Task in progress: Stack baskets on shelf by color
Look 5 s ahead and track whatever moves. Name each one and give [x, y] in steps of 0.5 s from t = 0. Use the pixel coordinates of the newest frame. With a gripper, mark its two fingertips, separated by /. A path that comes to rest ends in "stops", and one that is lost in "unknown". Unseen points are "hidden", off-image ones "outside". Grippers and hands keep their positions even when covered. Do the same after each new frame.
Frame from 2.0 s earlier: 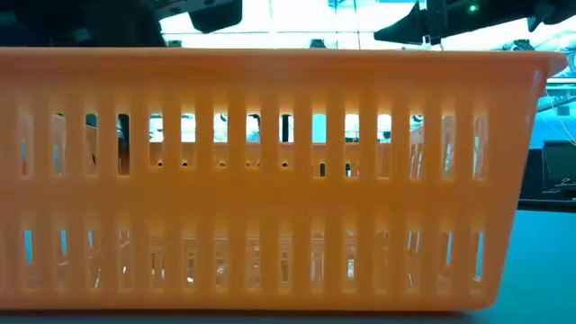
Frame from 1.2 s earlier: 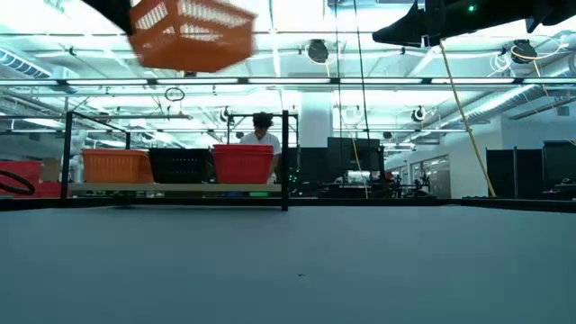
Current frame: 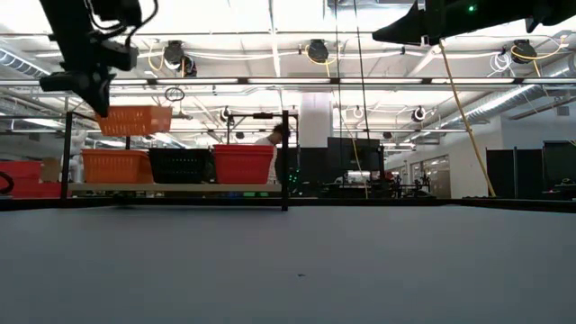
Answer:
orange slotted plastic basket: [134, 121] [123, 141] [116, 148] [115, 162] stops
left gripper: [103, 117]/[106, 116] [96, 135]/[100, 134] [92, 137]/[100, 132] [108, 125]/[113, 121] [167, 66]/[172, 64] [158, 76]/[163, 73] [150, 86]/[153, 82] [146, 102]/[148, 97] [147, 109]/[149, 105] [146, 103]/[149, 99] [145, 105]/[147, 101]
right gripper: [373, 40]/[372, 35] [373, 40]/[372, 35] [373, 40]/[372, 36] [374, 42]/[373, 38] [373, 8]/[372, 3] [401, 22]/[399, 17] [429, 36]/[427, 30] [449, 46]/[447, 40] [456, 51]/[454, 46] [460, 49]/[458, 43] [453, 58]/[451, 52]

